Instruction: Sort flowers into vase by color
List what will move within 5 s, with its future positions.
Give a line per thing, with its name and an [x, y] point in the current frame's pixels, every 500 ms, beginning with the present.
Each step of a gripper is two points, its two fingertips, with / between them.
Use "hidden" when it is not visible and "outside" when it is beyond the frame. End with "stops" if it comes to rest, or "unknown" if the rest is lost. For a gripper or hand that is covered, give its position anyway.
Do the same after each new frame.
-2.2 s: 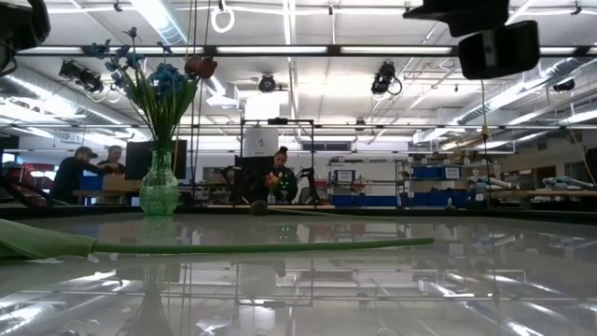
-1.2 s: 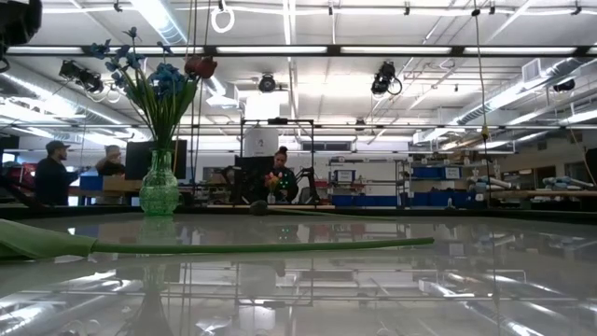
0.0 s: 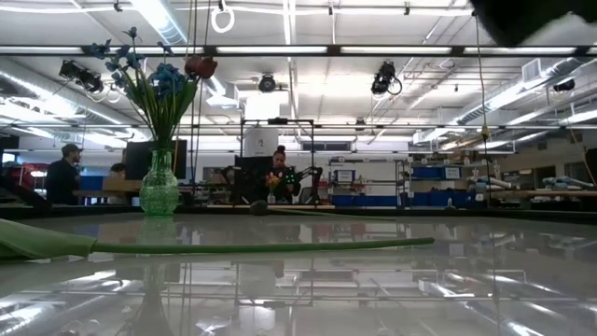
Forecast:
white flower bunch: hidden [323, 28] [314, 19] [305, 10] [300, 11] hidden [191, 5] [121, 25] [118, 27] [70, 29] [23, 30]
robot's left gripper: outside outside outside outside outside outside outside outside [108, 15]/[108, 14] [101, 45]/[100, 44] outside

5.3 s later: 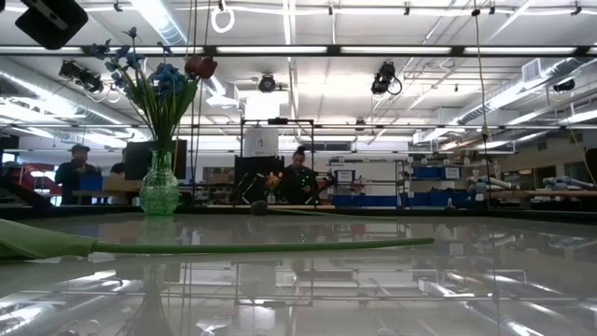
white flower bunch: hidden hidden hidden hidden [117, 5] [117, 5] [77, 7] [40, 20] [55, 35] [70, 30] [70, 30]
robot's right gripper: outside outside outside outside outside outside/[168, 21] outside [50, 19]/[55, 28] [130, 33]/[149, 56] outside/[184, 19] outside

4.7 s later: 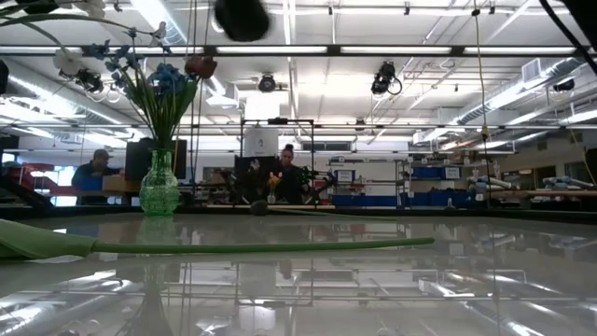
white flower bunch: [70, 30] [70, 30] [70, 31] [63, 30] [54, 28] stops
flower with long thick green stem and leaf: [177, 244] [177, 244] [177, 244] [177, 244] [177, 244] [177, 244] [204, 208] [249, 149] [294, 91] hidden hidden
robot's right gripper: outside outside outside outside [27, 9]/[65, 48] [99, 146]/[128, 161] [129, 247]/[150, 248] [155, 250]/[157, 251] [308, 88]/[309, 88] outside outside

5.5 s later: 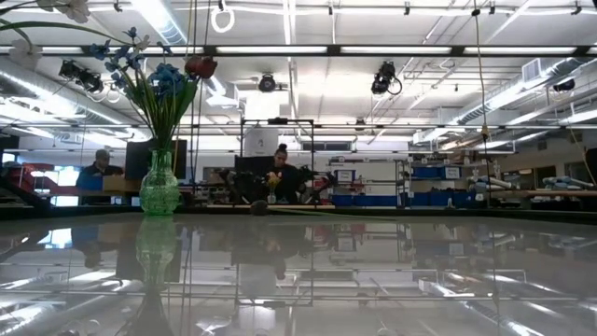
white flower bunch: [54, 28] [46, 19] [38, 10] [34, 5] hidden hidden hidden [58, 15] [67, 17] [74, 19] [75, 21]
robot's right gripper: outside outside outside outside outside outside outside outside outside outside/[260, 3] outside/[260, 8]

